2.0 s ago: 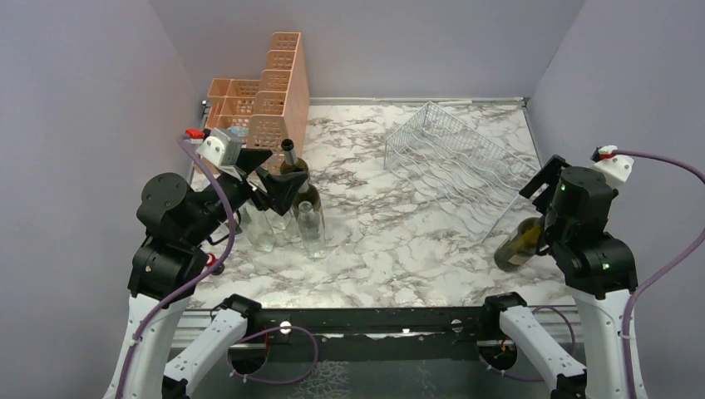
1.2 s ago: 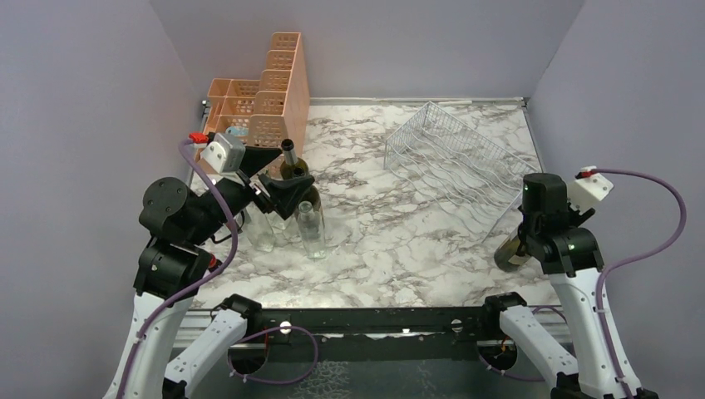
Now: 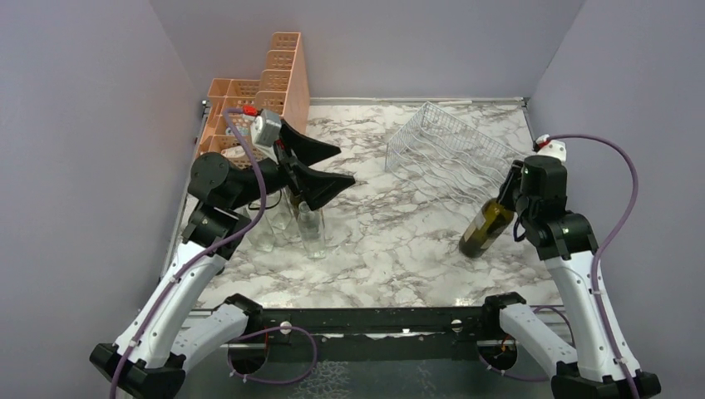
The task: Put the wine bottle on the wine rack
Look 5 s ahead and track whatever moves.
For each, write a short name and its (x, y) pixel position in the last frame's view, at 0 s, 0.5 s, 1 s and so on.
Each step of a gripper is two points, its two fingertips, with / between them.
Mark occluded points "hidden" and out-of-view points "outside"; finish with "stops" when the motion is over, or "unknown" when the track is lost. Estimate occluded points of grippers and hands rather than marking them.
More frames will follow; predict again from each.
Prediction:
olive wine bottle with cream label: (488, 225) (474, 202) (456, 207) (443, 213) (431, 218) (426, 211) (420, 187) (421, 171) (420, 173) (424, 172) (447, 164)
robot's left gripper: (341, 148)/(354, 176) (388, 167)/(402, 194) (428, 193)/(443, 224) (428, 200)/(444, 230) (433, 202)/(444, 232) (427, 199)/(433, 227) (433, 169)/(425, 195) (441, 164)/(425, 183) (441, 168)/(424, 185) (444, 166)/(427, 184) (437, 147)/(431, 179)
robot's right gripper: (505, 186)/(515, 189) (491, 164)/(501, 167) (475, 169)/(484, 170) (458, 174)/(466, 175) (451, 180)/(458, 179) (454, 180)/(477, 175) (456, 195)/(481, 189) (445, 214)/(461, 210) (437, 220)/(447, 218) (436, 222)/(442, 221) (447, 213)/(454, 213)

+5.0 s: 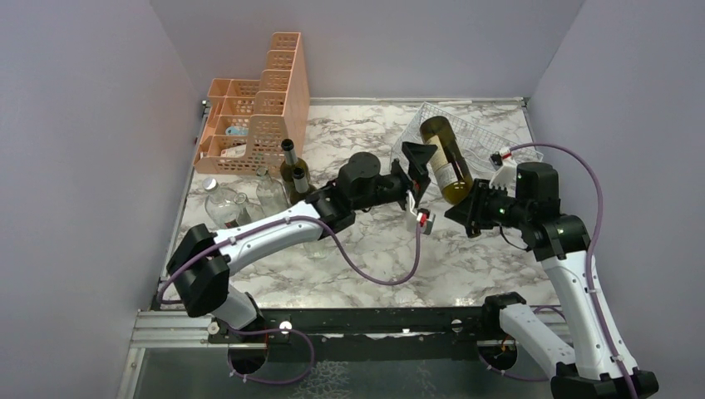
olive wine bottle with cream label: (447, 164) (436, 179) (426, 192) (420, 199) (427, 199) (429, 191) (433, 181) (453, 178) (466, 180) stops
robot's left gripper: (437, 148)/(431, 179) (385, 131)/(412, 164) (365, 151)/(396, 176) (358, 153)/(389, 178) stops
robot's right gripper: (447, 213)/(454, 213) (440, 224)/(447, 224) (426, 242)/(432, 242) (426, 240)/(434, 240) (428, 239)/(436, 241) (420, 225)/(427, 228) (415, 213)/(421, 217) (428, 208)/(435, 213) (438, 211)/(445, 216) (447, 216)/(454, 220) (439, 201)/(461, 213)

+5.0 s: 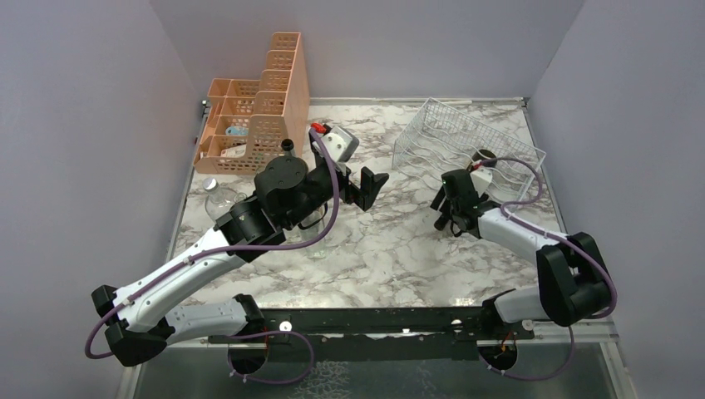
olive wine bottle with cream label: (468, 183) (466, 186) (466, 186) (463, 181) (460, 176) (448, 169) stops
white wire wine rack: (467, 153) (467, 153) (467, 153) (461, 150) (455, 147) (438, 144) stops
clear glass bottle: (312, 230) (312, 230) (312, 230) (312, 230) (312, 230) (312, 230) (312, 230) (312, 230) (312, 230) (333, 236) (378, 231)
robot's left gripper: (356, 148)/(388, 174) (354, 148)/(387, 174) (348, 147)/(381, 172) (339, 150)/(373, 173) (337, 151)/(372, 173) (337, 150)/(371, 173) (321, 139)/(359, 161) (265, 121)/(309, 139) (258, 122)/(303, 139) (268, 132)/(311, 150) (314, 154)/(350, 177)
robot's right gripper: (439, 202)/(461, 213) (447, 187)/(471, 198) (409, 152)/(428, 155) (391, 136)/(402, 138) (385, 139)/(388, 140) (362, 148)/(377, 147) (357, 156)/(373, 150) (311, 218)/(323, 199) (296, 225)/(304, 209) (310, 220)/(315, 211) (383, 200)/(393, 195)

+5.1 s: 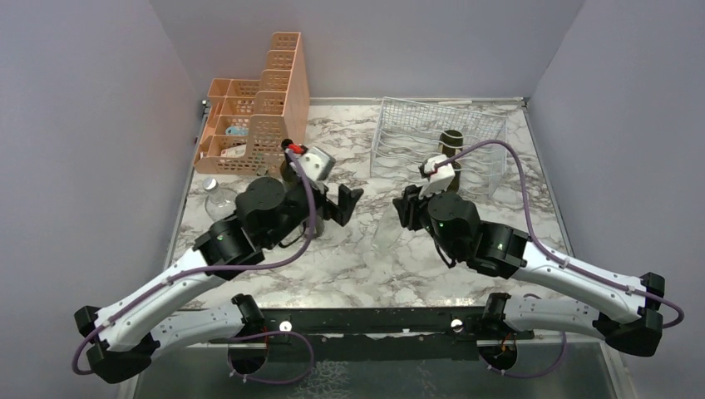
clear glass bottle: (389, 229) (404, 227) (407, 223) (409, 217) (414, 206) (415, 198) (413, 195) (413, 193) (416, 190) (424, 192) (419, 208)
robot's left gripper: (331, 166)/(364, 191) (373, 209)/(393, 236) (396, 206)/(412, 236) (405, 206)/(413, 227) (409, 198)/(409, 218) (423, 192)/(417, 208) (427, 190)/(419, 204) (426, 190)/(418, 203) (429, 182)/(417, 205) (418, 166)/(415, 198) (344, 114)/(383, 140)
robot's right gripper: (396, 199)/(406, 195) (421, 196)/(432, 196) (429, 192)/(439, 193) (427, 193)/(443, 195) (447, 203)/(471, 202) (431, 228)/(458, 222) (420, 240)/(444, 235) (421, 238)/(441, 234) (424, 230)/(444, 227) (435, 228)/(456, 229) (423, 244)/(443, 245)

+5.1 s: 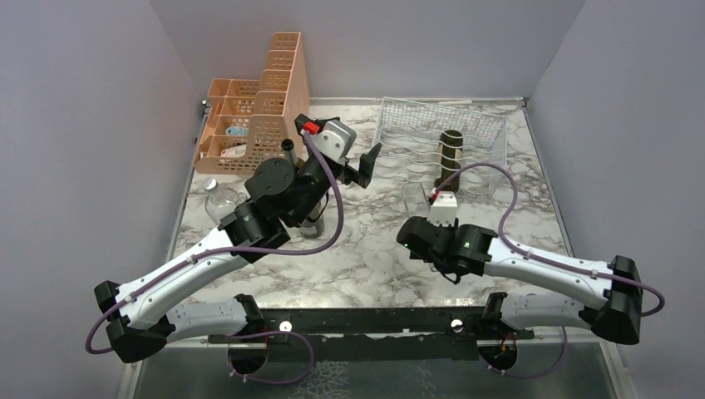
clear glass bottle: (418, 212) (408, 206) (405, 190) (411, 178) (418, 168) (419, 162) (419, 161) stops
robot's left gripper: (342, 119)/(381, 144) (344, 153)/(377, 178) (345, 158)/(378, 184) (347, 160)/(379, 187) (350, 162)/(381, 190) (353, 165)/(383, 193) (354, 167)/(383, 194) (353, 167)/(383, 194) (354, 167)/(383, 194) (354, 166)/(384, 193) (348, 156)/(381, 182)
robot's right gripper: (416, 244)/(437, 245) (407, 237)/(426, 239) (405, 219)/(423, 220) (405, 207)/(422, 209) (407, 193)/(424, 196) (405, 179)/(421, 183) (400, 174)/(424, 180) (409, 190)/(426, 193) (410, 202)/(418, 203) (410, 194)/(418, 196) (404, 181)/(426, 184)

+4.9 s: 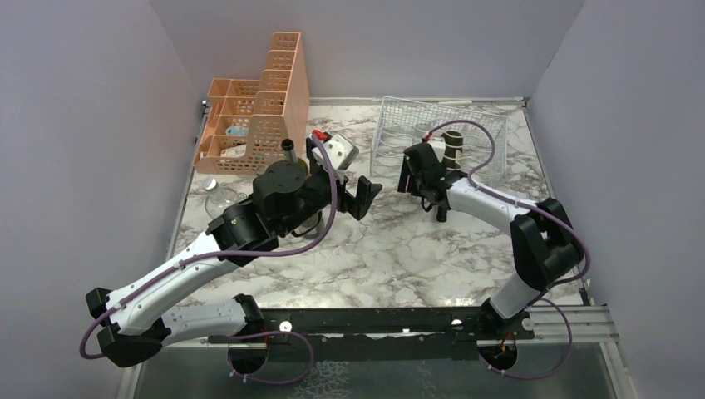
dark green wine bottle: (306, 206) (306, 206) (306, 206) (306, 206) (320, 206) (349, 206) (386, 209) (390, 215) (390, 218) (393, 216) (397, 212)
robot's left gripper: (349, 158)/(381, 185) (321, 137)/(359, 161) (282, 129)/(325, 147) (249, 128)/(295, 141) (247, 128)/(293, 140) (264, 141)/(308, 156) (336, 196)/(365, 216) (368, 219)/(389, 244) (378, 209)/(398, 236) (386, 210)/(400, 235) (393, 191)/(400, 217)
robot's right gripper: (404, 184)/(426, 187) (388, 171)/(408, 167) (325, 198)/(340, 180) (292, 190)/(305, 174) (292, 188)/(297, 181) (339, 184)/(346, 177) (389, 180)/(398, 176) (397, 187)/(406, 184) (396, 192)/(404, 188) (399, 199)/(411, 191) (416, 203)/(439, 193)

